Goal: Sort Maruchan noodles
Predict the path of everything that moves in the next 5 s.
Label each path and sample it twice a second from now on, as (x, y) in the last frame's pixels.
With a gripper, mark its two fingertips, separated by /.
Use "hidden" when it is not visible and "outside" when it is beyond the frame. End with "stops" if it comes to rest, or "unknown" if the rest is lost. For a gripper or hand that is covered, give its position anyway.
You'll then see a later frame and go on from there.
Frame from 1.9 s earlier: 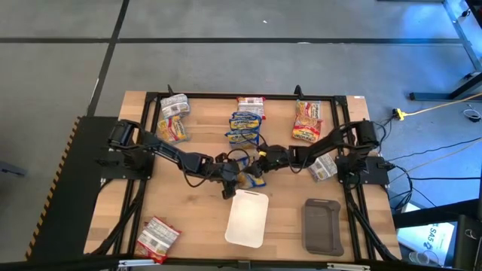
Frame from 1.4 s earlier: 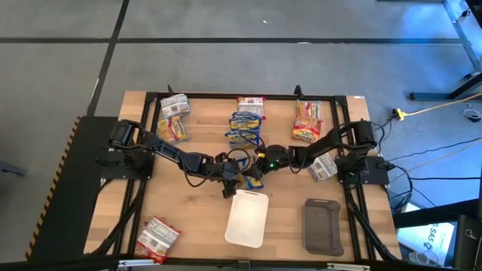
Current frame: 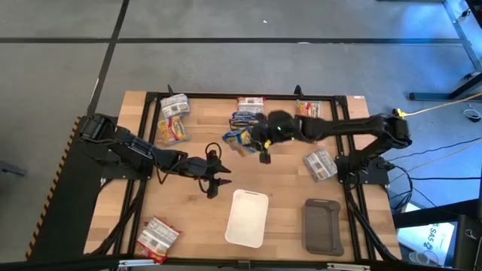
robot's right gripper: (243, 145)/(243, 139) (244, 137)/(243, 132) (247, 144)/(246, 139) (245, 149)/(244, 144) (245, 153)/(243, 146) (247, 150)/(245, 141) (241, 148)/(241, 148) (234, 147)/(234, 146) (231, 148)/(231, 145) (269, 145)/(269, 134) (298, 146)/(302, 138)

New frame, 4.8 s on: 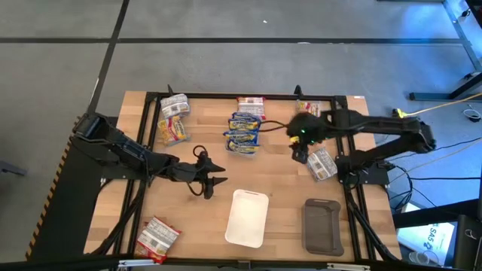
red and yellow noodle packet: (307, 129) (307, 130) (307, 130) (306, 138) (303, 141) (293, 150) (279, 160) (267, 166) (254, 172) (245, 175) (236, 176)
robot's left gripper: (226, 171)/(228, 179) (225, 179)/(228, 186) (226, 182)/(229, 189) (226, 182)/(229, 189) (226, 181)/(229, 188) (226, 181)/(229, 188) (226, 181)/(229, 188) (226, 181)/(229, 188) (227, 178)/(230, 185) (227, 171)/(230, 179) (212, 176)/(216, 183)
robot's right gripper: (290, 146)/(293, 136) (301, 131)/(306, 125) (302, 129)/(305, 127) (293, 147)/(294, 144) (296, 141)/(298, 138) (294, 151)/(296, 148) (278, 168)/(279, 165) (260, 172)/(260, 169) (250, 173)/(250, 169) (270, 170)/(270, 167) (249, 176)/(250, 173)

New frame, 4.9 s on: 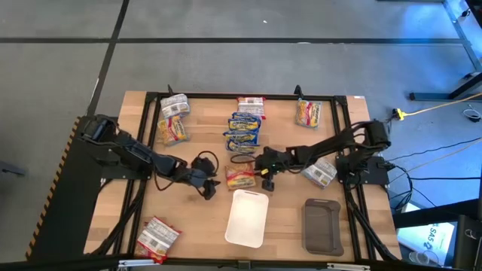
red and yellow noodle packet: (240, 176) (218, 178) (218, 178) (218, 178) (217, 177) (216, 176) stops
white plastic tray: (247, 218) (246, 221) (246, 221) (246, 225) (246, 230) stops
robot's left gripper: (216, 176)/(219, 183) (204, 182)/(208, 189) (208, 195)/(211, 202) (203, 186)/(209, 191) (196, 167)/(203, 172) (210, 187)/(214, 194) (207, 186)/(212, 192) (187, 168)/(194, 172) (201, 157)/(208, 163) (211, 137)/(213, 144) (223, 138)/(224, 145)
robot's right gripper: (253, 175)/(254, 172) (234, 178)/(234, 174) (225, 170)/(226, 166) (228, 172)/(228, 168) (226, 180)/(226, 177) (223, 171)/(223, 167) (227, 176)/(226, 172) (230, 183)/(229, 179) (248, 168)/(248, 164) (263, 157)/(264, 154) (261, 146)/(262, 143)

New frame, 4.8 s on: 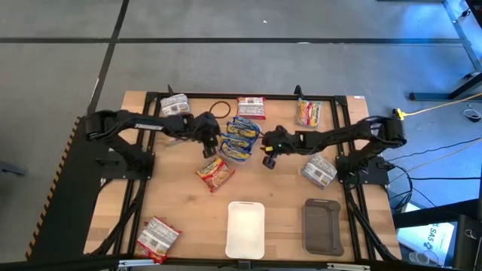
blue and yellow noodle packet: (236, 151) (244, 153) stops
robot's left gripper: (216, 137)/(218, 144) (227, 143)/(229, 151) (231, 148)/(232, 155) (218, 145)/(221, 152) (216, 156)/(220, 163) (235, 152)/(238, 160) (246, 144)/(247, 153) (248, 144)/(249, 155) (248, 147)/(249, 154) (249, 149)/(249, 150) (249, 150)/(249, 150)
robot's right gripper: (260, 148)/(261, 145) (261, 143)/(263, 140) (261, 139)/(262, 136) (269, 144)/(270, 141) (267, 150)/(268, 147) (269, 147)/(270, 144) (279, 144)/(280, 140) (285, 141)/(286, 138) (285, 142)/(286, 138) (285, 141)/(286, 138) (288, 137)/(289, 134)

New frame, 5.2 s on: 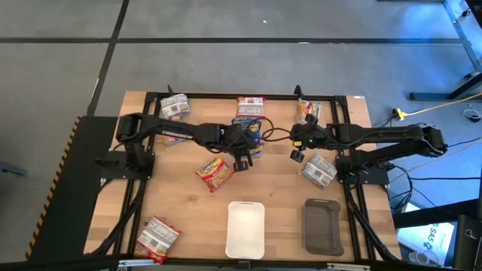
red and yellow noodle packet: (215, 174) (215, 174) (214, 174) (218, 176) (222, 178) (227, 180) (233, 182) (235, 182) (243, 183) (251, 181) (252, 181)
robot's left gripper: (248, 150)/(248, 150) (245, 151)/(245, 151) (243, 150)/(244, 153) (231, 151)/(232, 158) (212, 168)/(216, 173) (222, 178)/(225, 184) (233, 178)/(234, 184) (221, 174)/(224, 180) (232, 175)/(234, 180) (244, 171)/(246, 177) (231, 173)/(233, 179)
robot's right gripper: (288, 137)/(290, 134) (288, 137)/(289, 134) (288, 139)/(289, 135) (281, 147)/(282, 144) (265, 168)/(266, 165) (268, 171)/(268, 168) (265, 175)/(266, 171) (254, 176)/(259, 165) (261, 176)/(265, 165) (273, 172)/(278, 162) (265, 176)/(270, 167)

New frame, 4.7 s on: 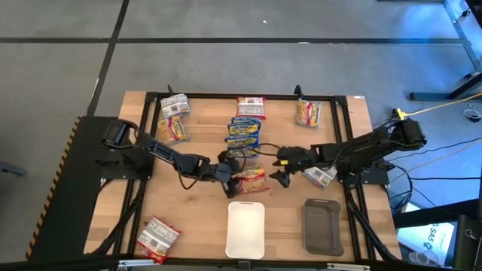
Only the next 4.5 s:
red and yellow noodle packet: (252, 181) (252, 181) (250, 181) (253, 181) (255, 182) (257, 182) (258, 182) (251, 196) (245, 207) (244, 206)
robot's left gripper: (242, 172)/(244, 178) (230, 173)/(233, 179) (235, 173)/(237, 179) (240, 174)/(242, 180) (240, 176)/(242, 181) (243, 173)/(245, 178) (232, 177)/(235, 183) (227, 192)/(228, 199) (222, 200)/(224, 207) (222, 199)/(224, 205)
robot's right gripper: (268, 176)/(272, 166) (264, 179)/(269, 171) (259, 182)/(264, 176) (255, 182)/(260, 176) (255, 184)/(258, 178) (255, 187)/(255, 180) (257, 182)/(257, 179) (251, 195)/(251, 190) (243, 211)/(242, 206) (244, 209)/(244, 204)

